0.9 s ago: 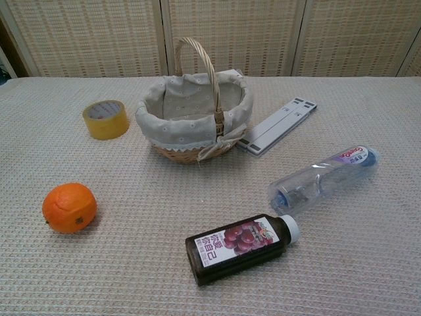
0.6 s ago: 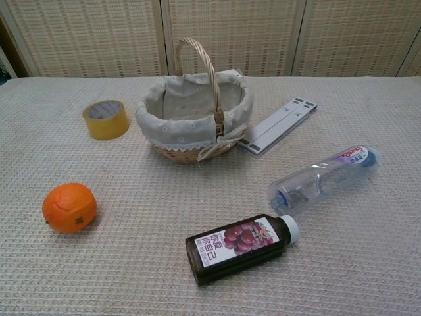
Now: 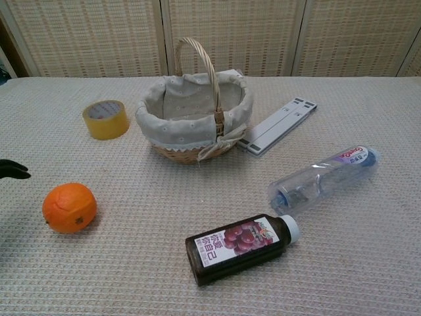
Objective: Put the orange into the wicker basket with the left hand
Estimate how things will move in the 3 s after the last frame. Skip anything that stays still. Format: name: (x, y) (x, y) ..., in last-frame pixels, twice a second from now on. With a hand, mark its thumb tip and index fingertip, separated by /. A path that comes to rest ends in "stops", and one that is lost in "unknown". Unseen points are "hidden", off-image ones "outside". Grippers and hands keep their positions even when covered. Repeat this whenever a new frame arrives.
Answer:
orange: (70, 208) (70, 208) (71, 206) (61, 125) (118, 82) (150, 82) (178, 111)
left robot hand: (0, 240)/(30, 176) (31, 238)/(89, 183) (51, 222)/(96, 186) (46, 142)/(81, 101) (105, 98)/(134, 60) (140, 96)/(165, 63) (125, 88)/(147, 46)

